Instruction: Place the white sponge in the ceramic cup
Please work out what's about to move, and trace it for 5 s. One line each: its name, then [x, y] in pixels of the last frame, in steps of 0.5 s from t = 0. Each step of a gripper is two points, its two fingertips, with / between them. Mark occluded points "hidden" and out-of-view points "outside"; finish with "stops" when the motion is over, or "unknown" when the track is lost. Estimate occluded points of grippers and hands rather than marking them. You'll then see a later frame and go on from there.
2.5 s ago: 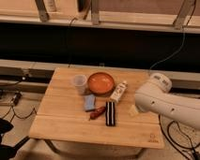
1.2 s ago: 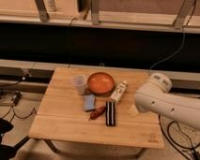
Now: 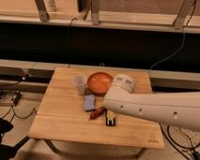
robot's right gripper: [110, 116]/[125, 97] [96, 116]/[111, 96] [90, 106]/[110, 93] [90, 105]/[110, 93] [83, 106]/[102, 94] [87, 102]/[107, 98] [86, 100]/[105, 98] [83, 103]/[103, 98] [80, 104]/[99, 98] [78, 102]/[97, 97] [78, 106]/[96, 101]

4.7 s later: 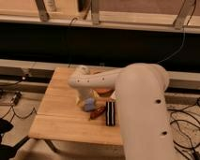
pale blue-white sponge: [90, 103] [90, 103] [90, 103] [90, 103] [90, 103] [91, 103] [95, 99] [89, 88] [79, 77] [71, 74] [72, 73]
robot's right gripper: [79, 104]/[97, 99] [76, 105]/[93, 99] [78, 102]/[95, 97] [84, 101]/[101, 97] [84, 102]/[98, 100] [90, 101]/[94, 101] [95, 94]/[97, 94] [96, 80]/[97, 80] [77, 70]/[78, 70] [70, 68]/[71, 68] [71, 66]/[72, 66]

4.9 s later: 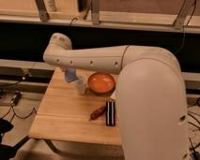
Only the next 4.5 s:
pale blue-white sponge: [71, 74] [75, 69] [74, 71] [78, 73] [79, 75] [79, 77] [79, 77] [79, 78] stops
robot's right gripper: [70, 68]/[71, 68] [74, 63]/[75, 62] [74, 65]/[75, 65] [80, 65]/[81, 65] [80, 67]/[81, 67] [80, 69]/[81, 69] [80, 69]/[81, 69] [76, 69]/[84, 69] [71, 70]/[89, 68] [71, 70]/[89, 68]

